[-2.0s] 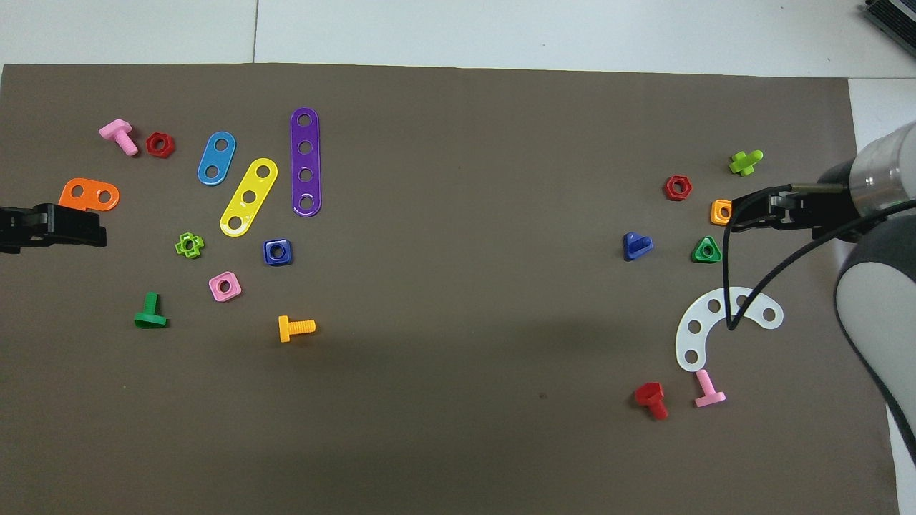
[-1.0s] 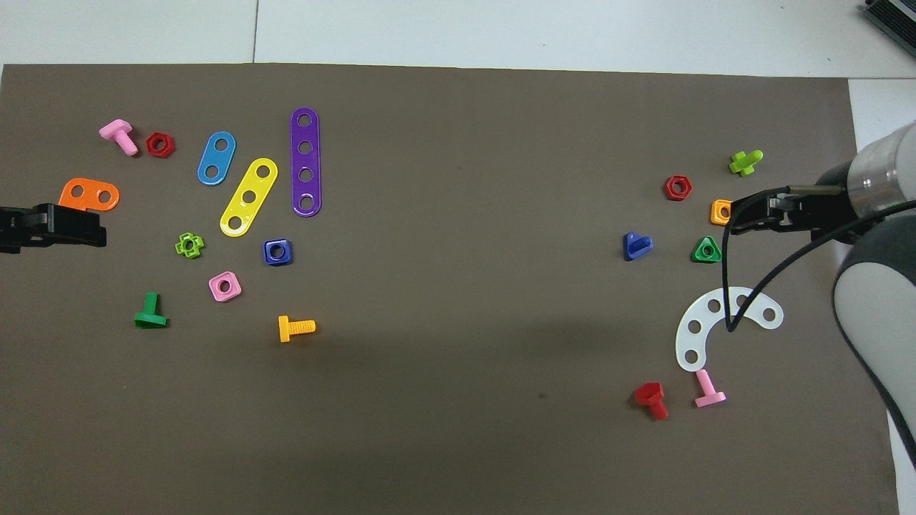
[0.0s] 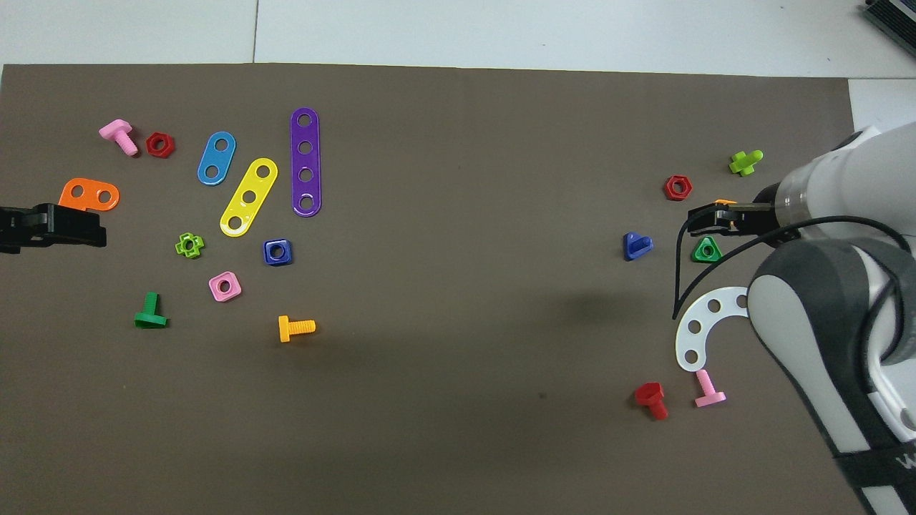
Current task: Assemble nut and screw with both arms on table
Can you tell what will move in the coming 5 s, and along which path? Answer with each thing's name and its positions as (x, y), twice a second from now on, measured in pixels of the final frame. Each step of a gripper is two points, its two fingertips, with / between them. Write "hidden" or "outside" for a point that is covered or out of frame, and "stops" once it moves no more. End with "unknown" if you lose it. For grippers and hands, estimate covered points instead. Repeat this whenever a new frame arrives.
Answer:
blue triangular-head screw: (637, 246) (637, 246) (637, 246) (637, 246) (637, 246) (637, 247) (617, 251) (564, 262) (484, 285) hidden hidden
robot's left gripper: (95, 235)/(14, 243) (95, 235)/(14, 243) (95, 235)/(14, 243) (95, 235)/(14, 243) (95, 235)/(14, 243) (95, 235)/(14, 243) (99, 236)/(17, 243) (103, 240)/(21, 247) (186, 227)/(119, 232) (287, 228)/(237, 233) (301, 244)/(261, 247)
robot's right gripper: (760, 233)/(697, 228) (715, 245)/(661, 242) (682, 241)/(636, 241) (672, 240)/(632, 241) (664, 236)/(629, 237) (656, 237)/(633, 238) (653, 236)/(642, 237) (573, 252)/(563, 252) (491, 273)/(481, 273) (459, 287)/(449, 286) (467, 287)/(448, 287)

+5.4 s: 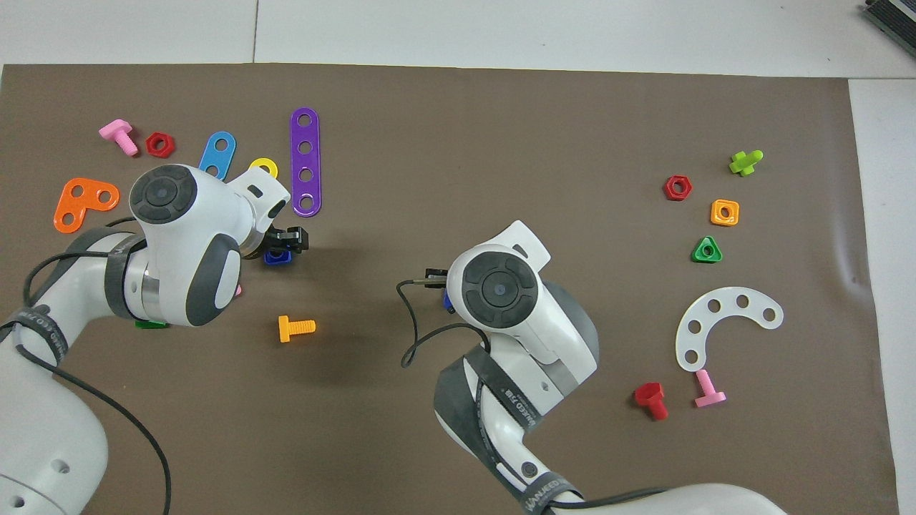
blue square nut: (278, 252) (276, 252) (296, 236) hidden hidden hidden hidden (455, 302) stops
robot's left gripper: (294, 243)/(254, 246) (288, 249)/(258, 251) (305, 231)/(281, 232) (422, 267)/(397, 269) (455, 281)/(430, 284) (464, 289)/(439, 291) (467, 299)/(443, 301) (475, 286)/(427, 291) (341, 208)/(283, 221) (190, 246)/(123, 256) (139, 231)/(63, 240)
robot's right gripper: (512, 276)/(458, 270) (622, 259)/(561, 247) (754, 233)/(686, 218) (844, 233)/(769, 217) stops

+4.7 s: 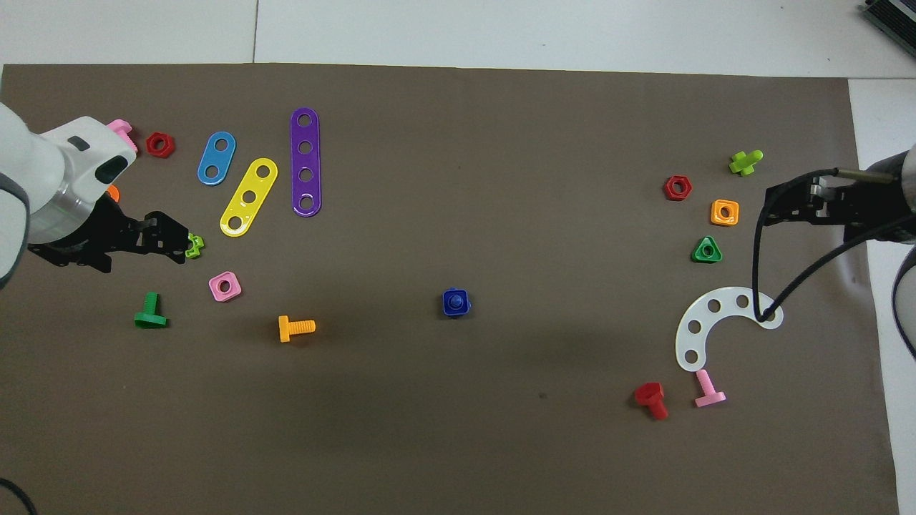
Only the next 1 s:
robot's left gripper: (169, 254)/(98, 263) (131, 209)/(55, 218) (130, 213)/(53, 218)

